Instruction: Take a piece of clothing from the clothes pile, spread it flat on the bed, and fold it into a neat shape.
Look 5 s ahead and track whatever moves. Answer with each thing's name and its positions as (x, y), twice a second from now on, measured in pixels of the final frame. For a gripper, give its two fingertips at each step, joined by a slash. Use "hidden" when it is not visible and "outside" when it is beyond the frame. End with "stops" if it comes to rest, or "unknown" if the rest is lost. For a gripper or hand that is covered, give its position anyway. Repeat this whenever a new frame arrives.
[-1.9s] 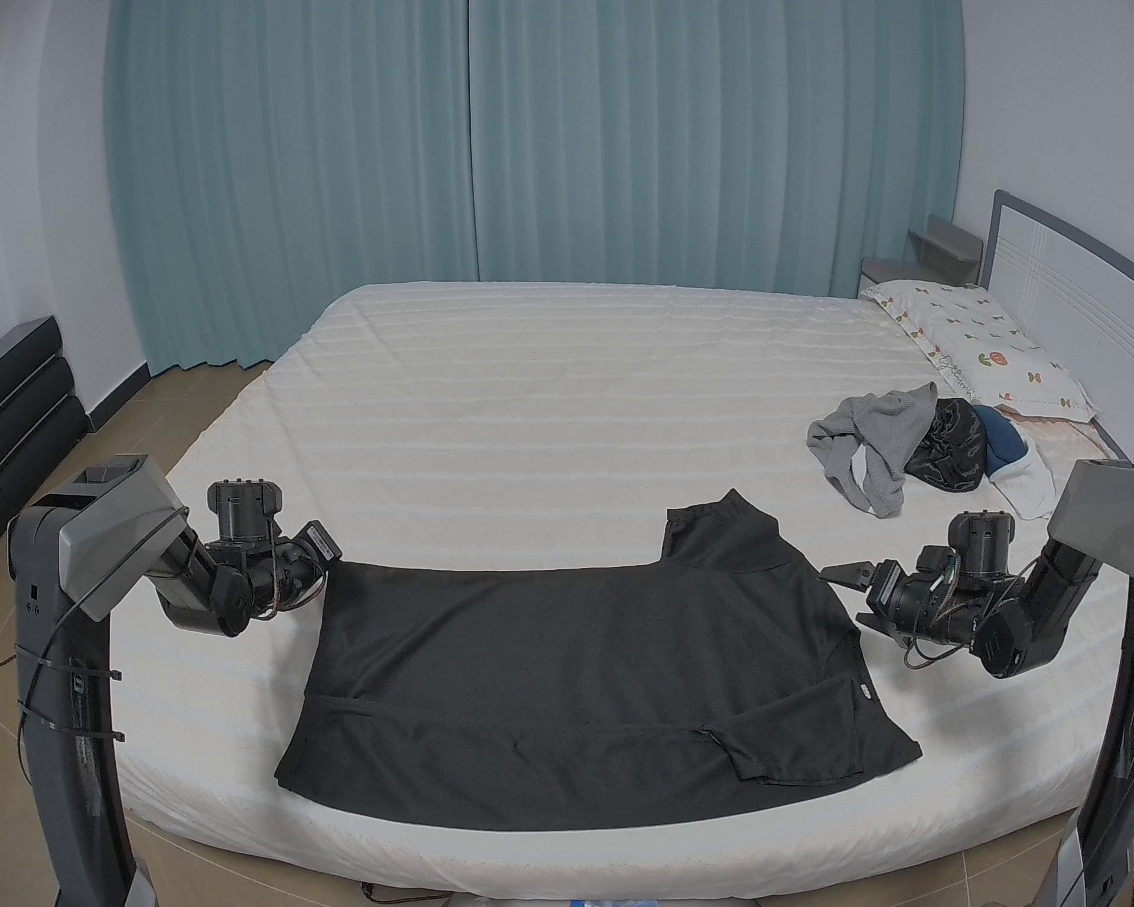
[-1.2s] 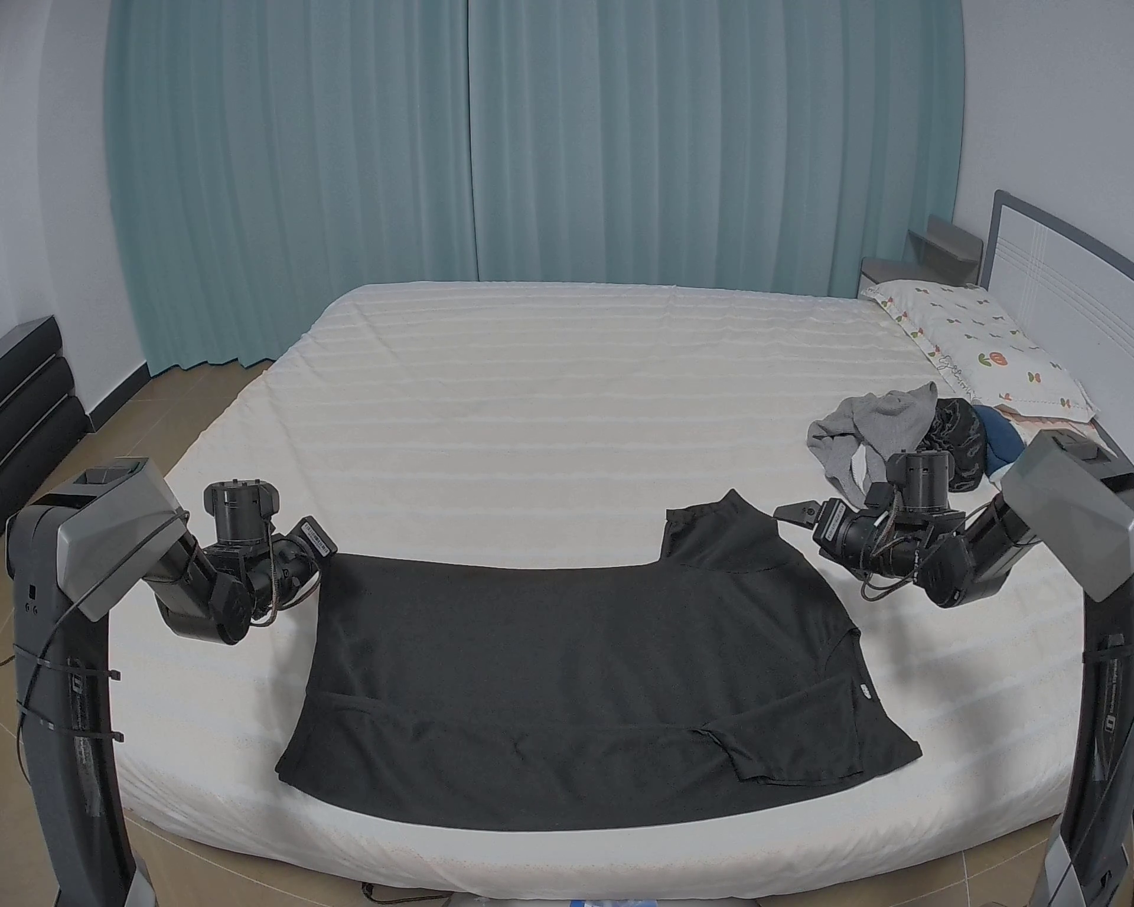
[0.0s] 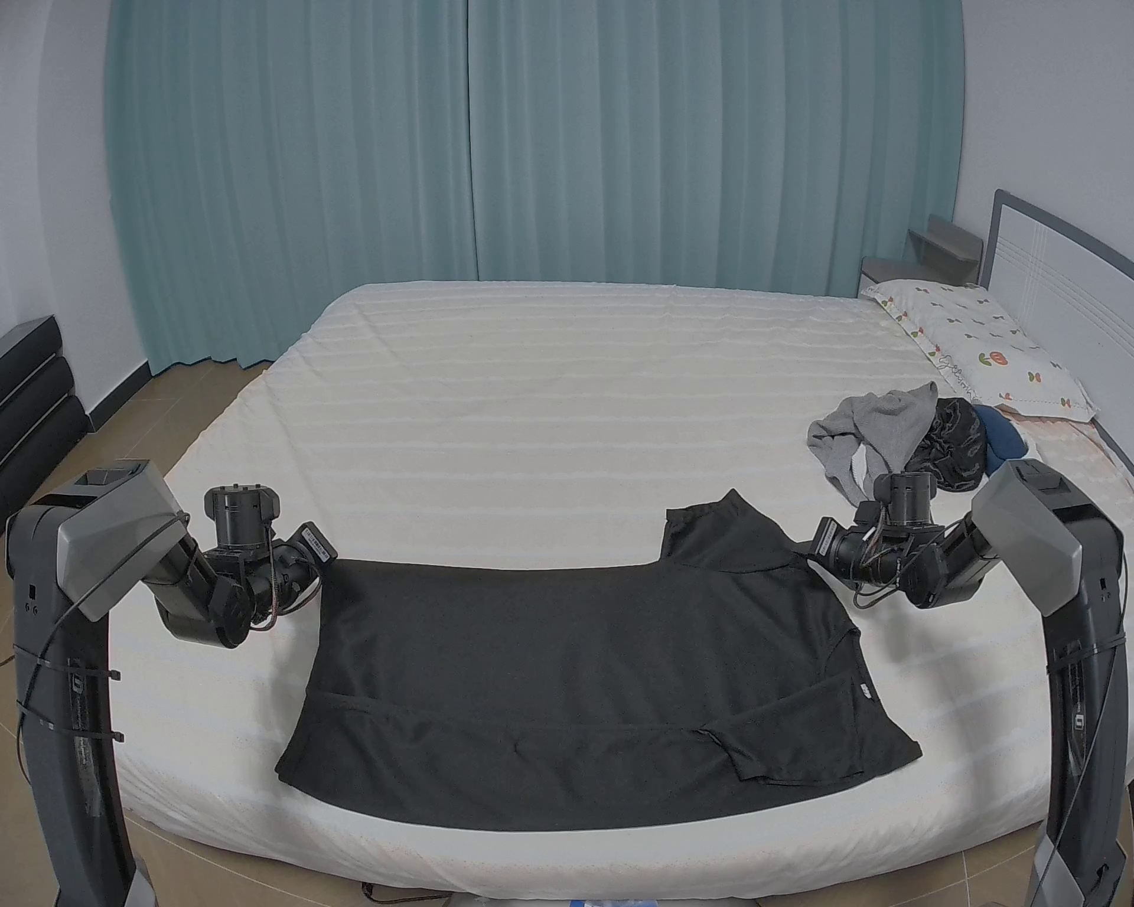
robot's left gripper: (324, 557)/(327, 554) (321, 559)/(324, 556) (322, 560)/(325, 558) (322, 561)/(325, 558) (323, 560)/(325, 558) (321, 553)/(323, 551) (321, 552)/(324, 549) (322, 553)/(324, 550) (320, 551)/(323, 548) (315, 534)/(317, 532) (306, 530)/(308, 528)
robot's right gripper: (797, 546)/(799, 548) (812, 568)/(814, 569) (785, 531)/(826, 558) (754, 546)/(797, 569) (784, 546)/(786, 548) (797, 507)/(799, 509) (778, 512)/(804, 536) (776, 536)/(807, 557) (800, 535)/(802, 537) (815, 505)/(817, 507) (824, 500)/(826, 502)

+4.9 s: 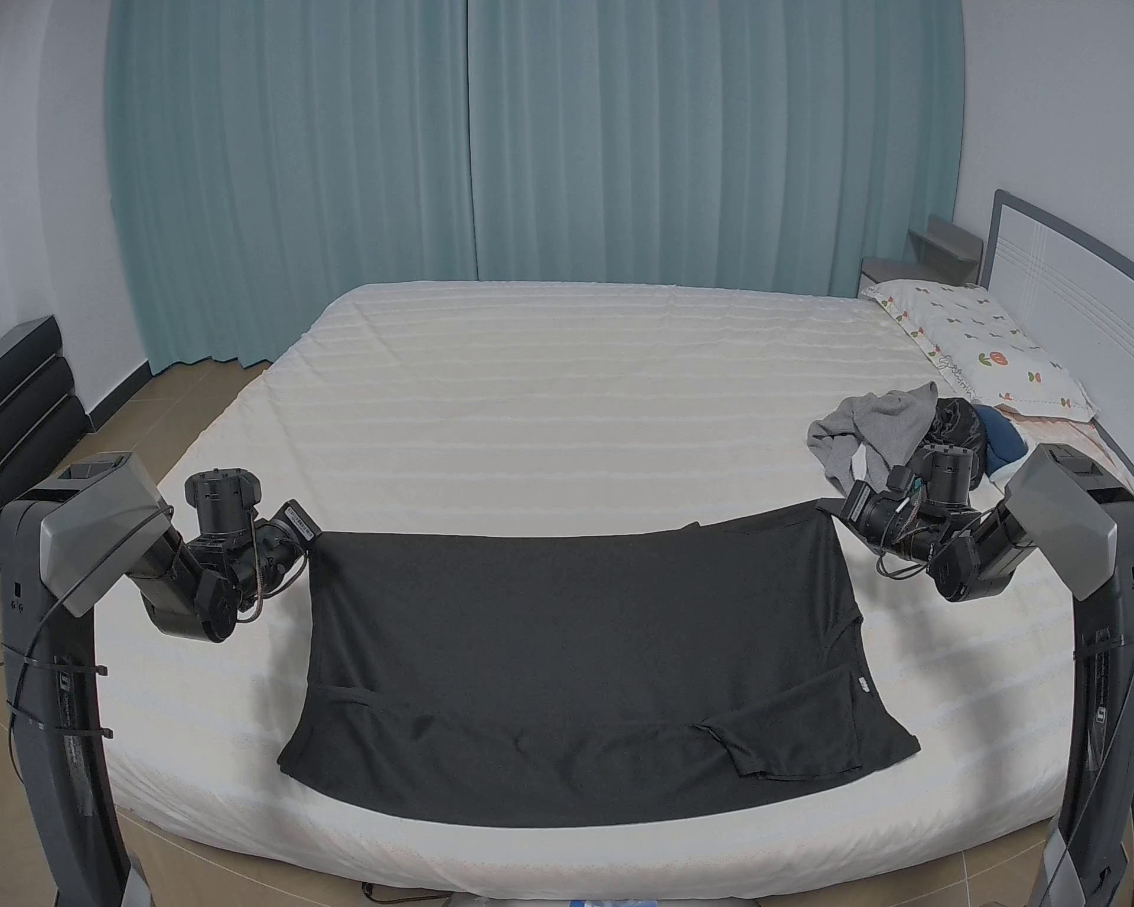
black T-shirt: (594, 664) (593, 664) (593, 672) (596, 686) (600, 700) (599, 707) stops
robot's left gripper: (307, 531)/(310, 528) (306, 529)/(309, 526) (306, 545)/(308, 543) (301, 561)/(304, 559) (299, 596)/(302, 594) (297, 631)/(300, 629) (296, 655)/(299, 653) (277, 678)/(322, 656) (271, 643)/(325, 609) (310, 625)/(354, 587) (324, 610)/(327, 607)
robot's right gripper: (823, 501)/(825, 503) (830, 498)/(832, 500) (831, 522)/(833, 524) (844, 555)/(846, 558) (852, 592)/(854, 594) (858, 623)/(860, 625) (865, 643)/(867, 645) (851, 652)/(873, 664) (855, 596)/(885, 628) (837, 594)/(867, 630) (835, 591)/(865, 629)

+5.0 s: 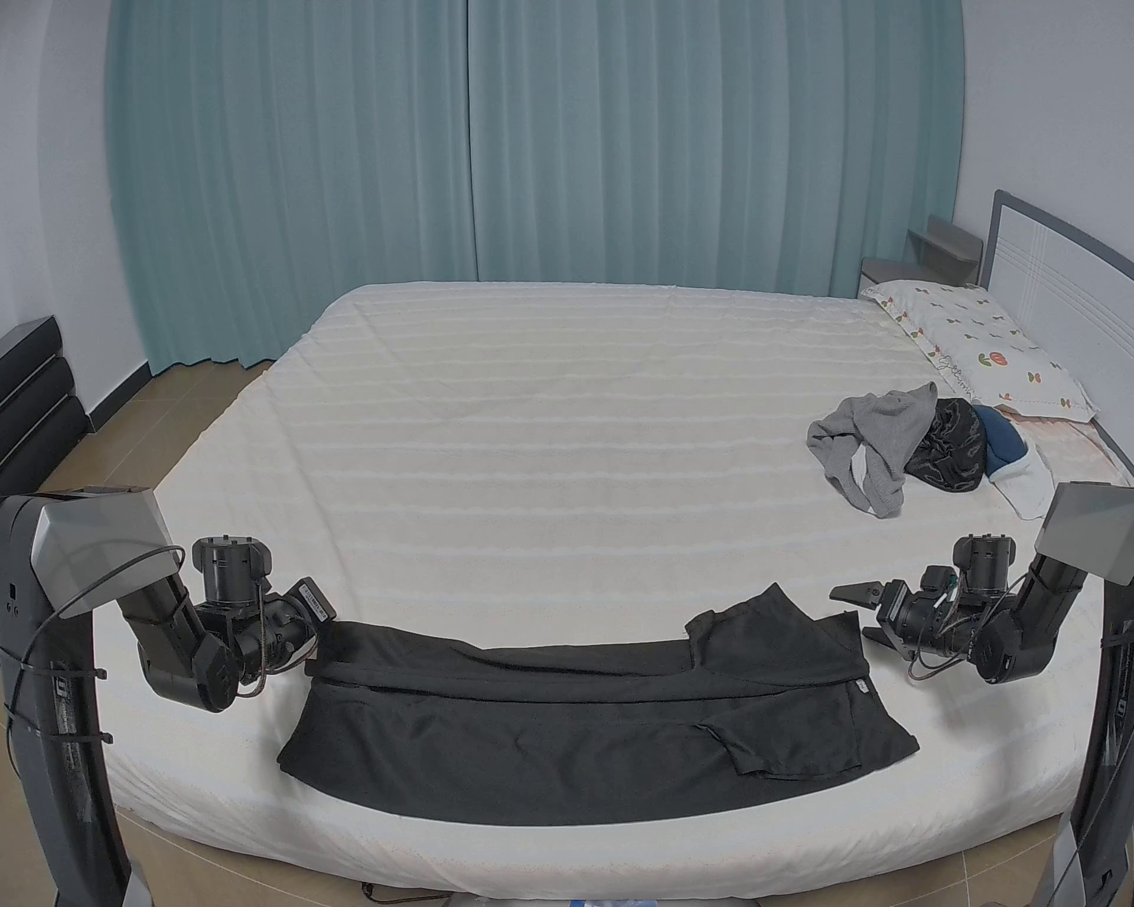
robot's left gripper: (324, 610)/(327, 607) (312, 607)/(314, 604) (309, 611)/(312, 609) (306, 614)/(308, 611) (306, 614)/(308, 611) (306, 613)/(308, 611) (305, 614)/(307, 611) (303, 616)/(306, 613) (305, 638)/(308, 635) (313, 654)/(316, 651) (292, 680)/(342, 634)
robot's right gripper: (835, 591)/(865, 629) (847, 606)/(851, 611) (859, 597)/(861, 600) (844, 564)/(874, 604) (793, 591)/(833, 621) (789, 612)/(830, 633) (817, 632)/(819, 633) (840, 632)/(842, 633) (852, 658)/(854, 659) (837, 655)/(874, 679) (853, 637)/(894, 678)

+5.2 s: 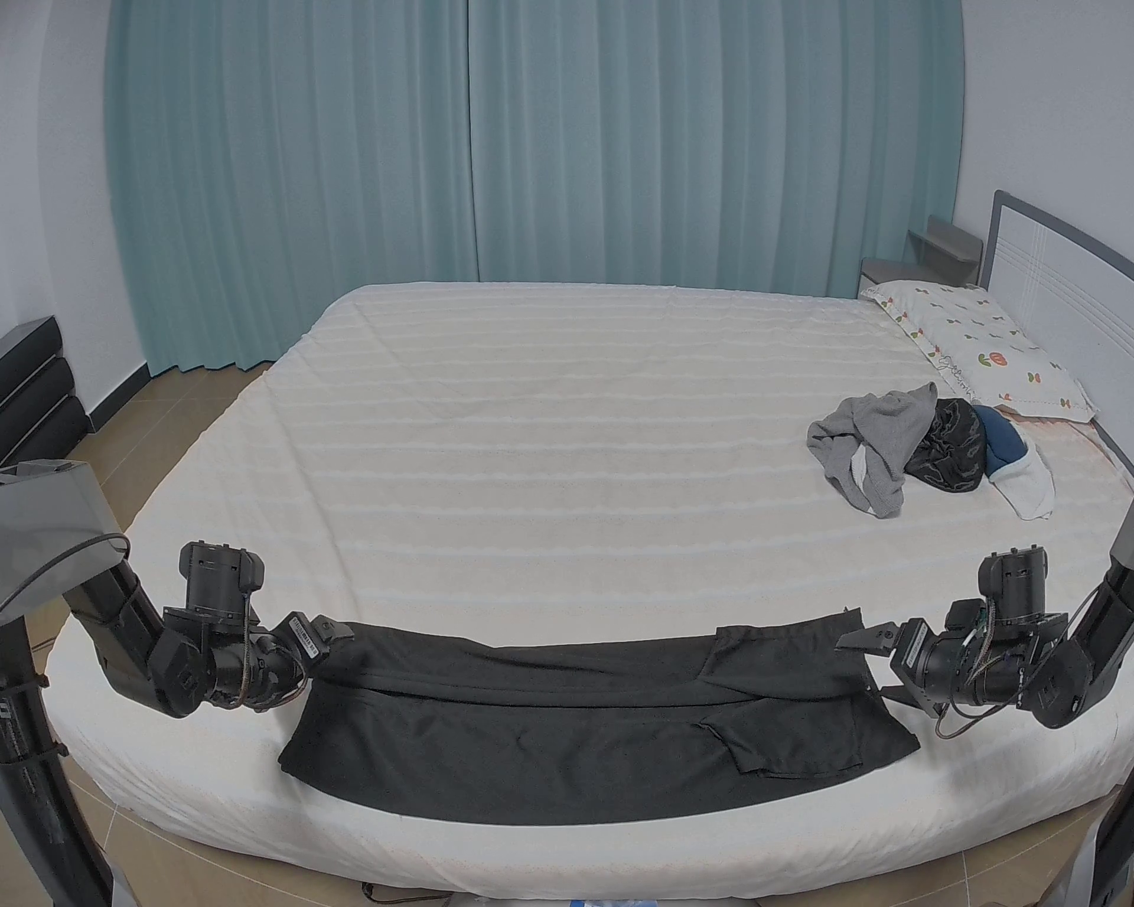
black T-shirt: (595, 717) (595, 717) (595, 717) (594, 703) (592, 686) (595, 674) (597, 683) (597, 697) (597, 706) stops
robot's left gripper: (294, 685)/(348, 638) (321, 663)/(325, 659) (316, 654)/(320, 651) (315, 648)/(318, 645) (310, 593)/(313, 589) (315, 538)/(318, 534) (315, 560)/(319, 557) (304, 619)/(308, 617) (312, 680)/(316, 677) (280, 686)/(341, 652) (296, 626)/(345, 576)
robot's right gripper: (843, 641)/(884, 687) (826, 652)/(870, 703) (807, 647)/(849, 700) (833, 668)/(835, 671) (839, 577)/(841, 581) (836, 525)/(838, 528) (836, 544)/(838, 547) (839, 607)/(841, 610) (839, 659)/(842, 662) (831, 627)/(875, 668) (839, 571)/(880, 619)

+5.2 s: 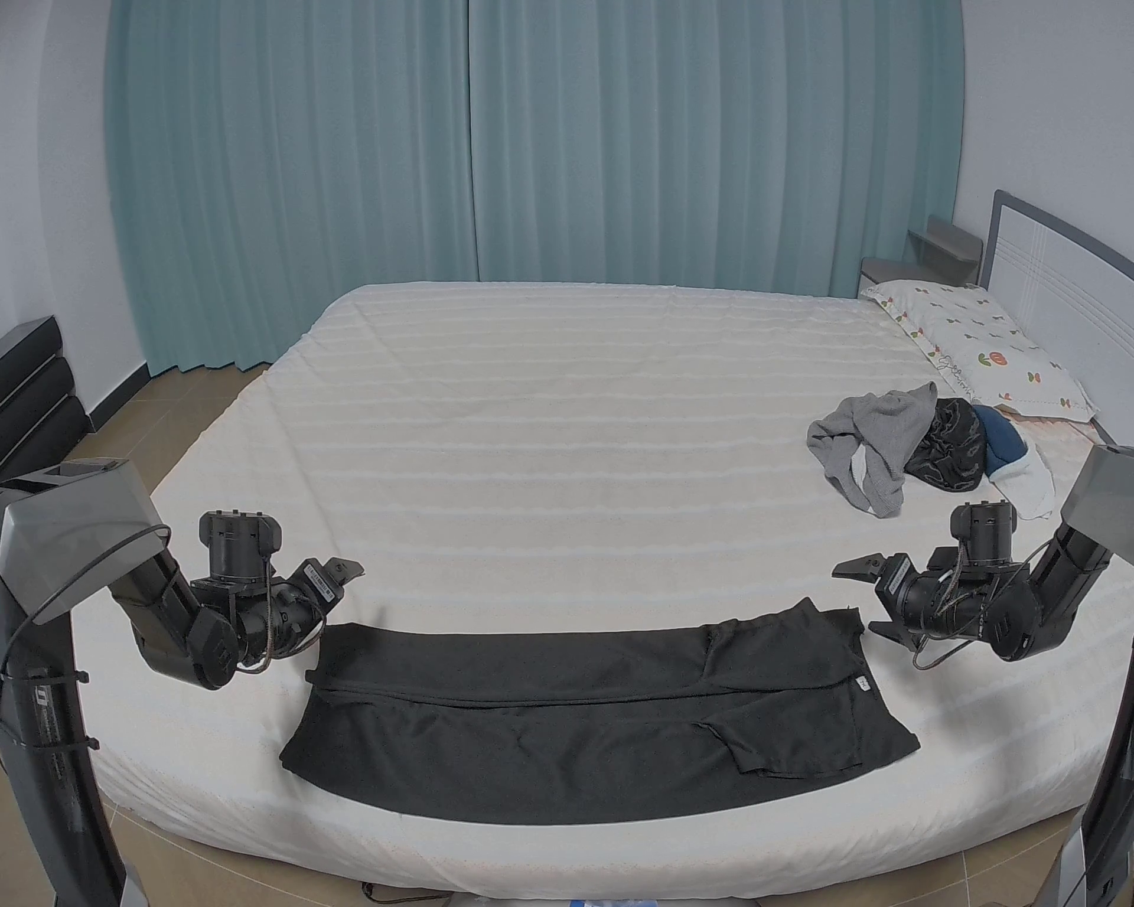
black T-shirt: (597, 712) (597, 712) (597, 710) (597, 710) (597, 710) (597, 704) (595, 681) (595, 669) stops
robot's left gripper: (309, 623)/(358, 572) (328, 626)/(344, 608) (323, 620)/(326, 617) (323, 622)/(325, 619) (297, 642)/(341, 588) (289, 642)/(332, 588) (287, 648)/(332, 593) (283, 675)/(329, 619) (290, 703)/(335, 649) (306, 704)/(309, 702) (297, 719)/(300, 716)
robot's right gripper: (837, 569)/(872, 622) (847, 576)/(879, 629) (849, 604)/(853, 609) (859, 604)/(862, 609) (854, 575)/(882, 629) (858, 580)/(886, 635) stops

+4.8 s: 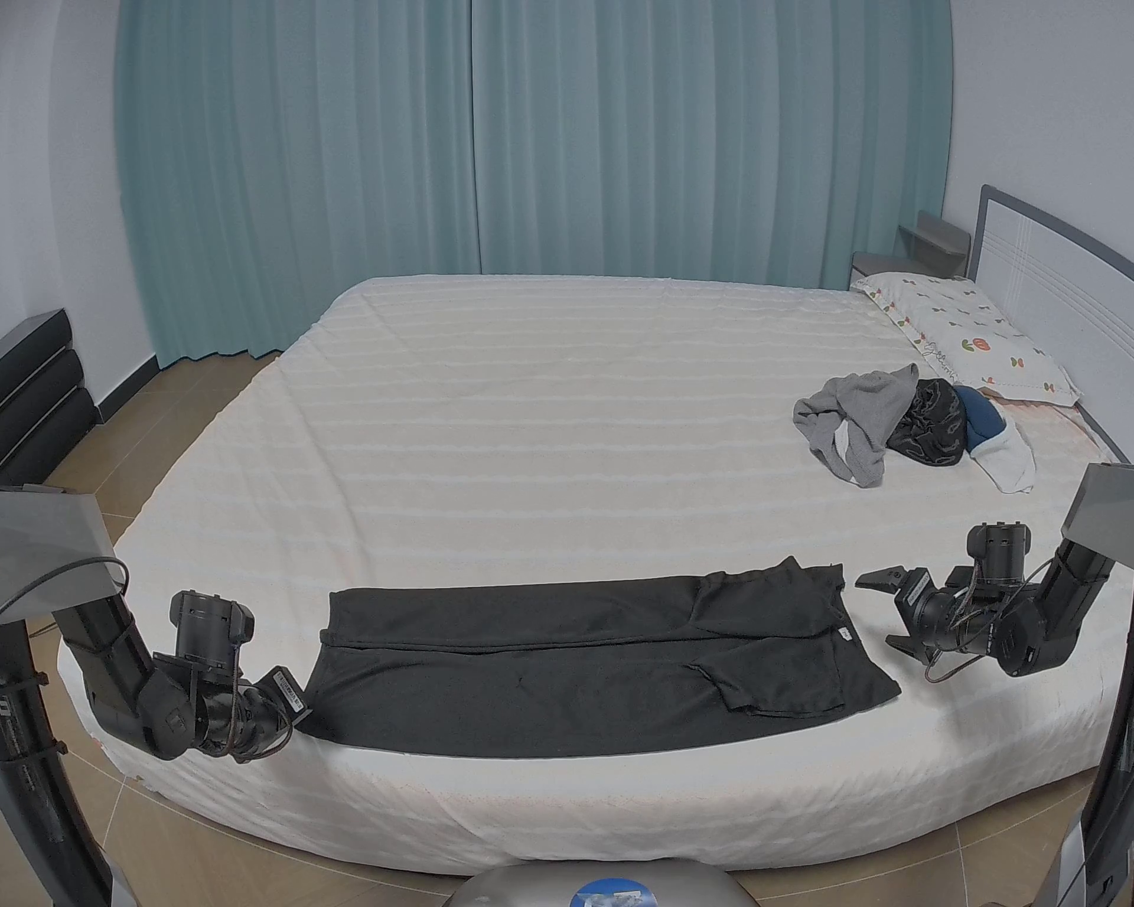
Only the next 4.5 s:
robot's left gripper: (297, 719)/(301, 716) (278, 726)/(316, 695) (270, 634)/(320, 581) (317, 613)/(364, 566) (336, 596)/(339, 593) (318, 617)/(362, 572) (321, 636)/(373, 603) (325, 650)/(379, 627) (346, 638)/(350, 637) (341, 624)/(345, 623)

